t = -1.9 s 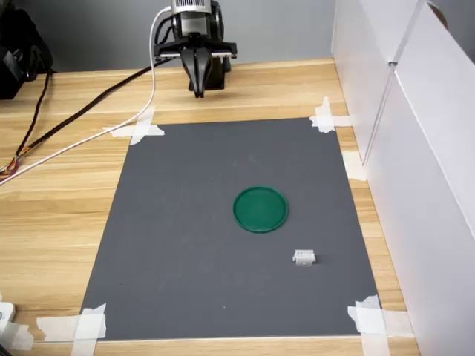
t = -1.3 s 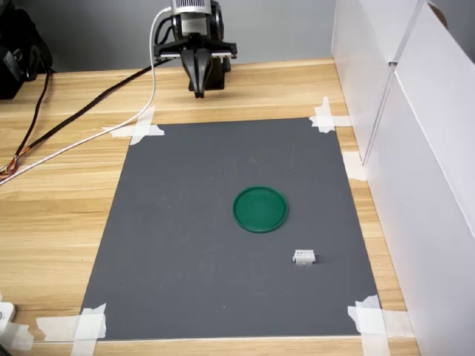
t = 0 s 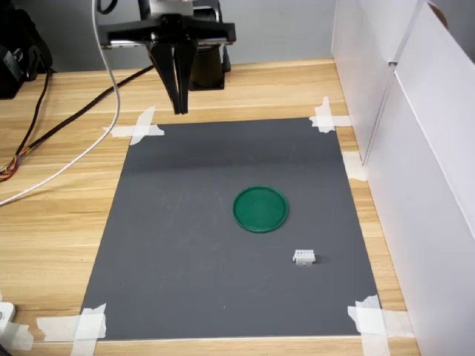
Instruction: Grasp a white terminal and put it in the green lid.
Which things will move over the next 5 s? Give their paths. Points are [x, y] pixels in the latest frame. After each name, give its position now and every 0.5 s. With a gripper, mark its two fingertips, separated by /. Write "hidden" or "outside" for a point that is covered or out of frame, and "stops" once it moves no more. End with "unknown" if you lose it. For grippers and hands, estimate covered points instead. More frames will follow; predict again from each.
white terminal: [304, 257] [304, 257] [304, 257] [304, 257] [304, 257] hidden hidden hidden hidden [237, 162] [239, 175]
gripper: [184, 114]/[184, 114] [234, 137]/[232, 139] [292, 141]/[261, 170] [312, 182]/[284, 218] [316, 213]/[295, 250] [320, 232]/[301, 269] [314, 240]/[298, 270] [306, 246]/[299, 257] [304, 197]/[295, 207] [243, 160]/[234, 168] [242, 170]/[234, 178]

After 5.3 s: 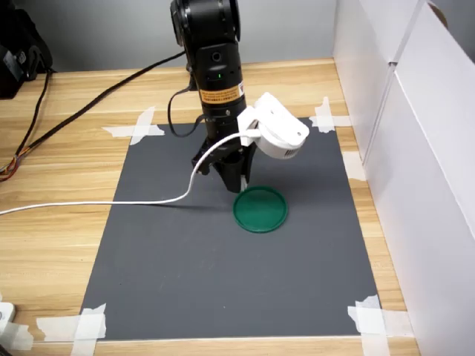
white terminal: [240, 182] [238, 198] [236, 210] [234, 213] [232, 215] [232, 215] [232, 215] [232, 215] [232, 215] [232, 217] [232, 204]
gripper: [243, 179]/[235, 188] [257, 184]/[251, 193] [259, 183]/[244, 203] [262, 177]/[243, 196] [231, 172]/[230, 172] [219, 162]/[216, 164] [243, 166]/[210, 193] [248, 187]/[213, 213] [246, 195]/[213, 220] [242, 204]/[218, 222] [239, 197]/[222, 209]

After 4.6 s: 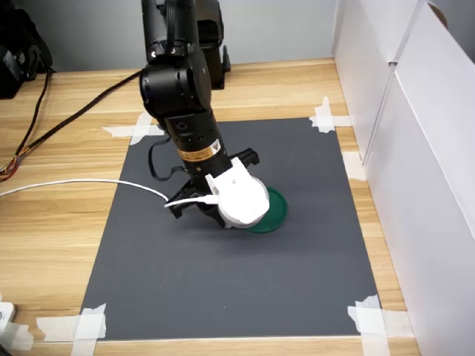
white terminal: [232, 217] [232, 200] [241, 200] [249, 201] [258, 201] stops
gripper: [240, 207]/[222, 221] [241, 189]/[225, 201] [255, 178]/[244, 191] [251, 191]/[241, 204] [259, 190]/[251, 203] [262, 191]/[253, 205] [263, 185]/[249, 205] [264, 168]/[252, 177] [224, 76]/[224, 76] [203, 54]/[202, 55] [182, 53]/[182, 53]

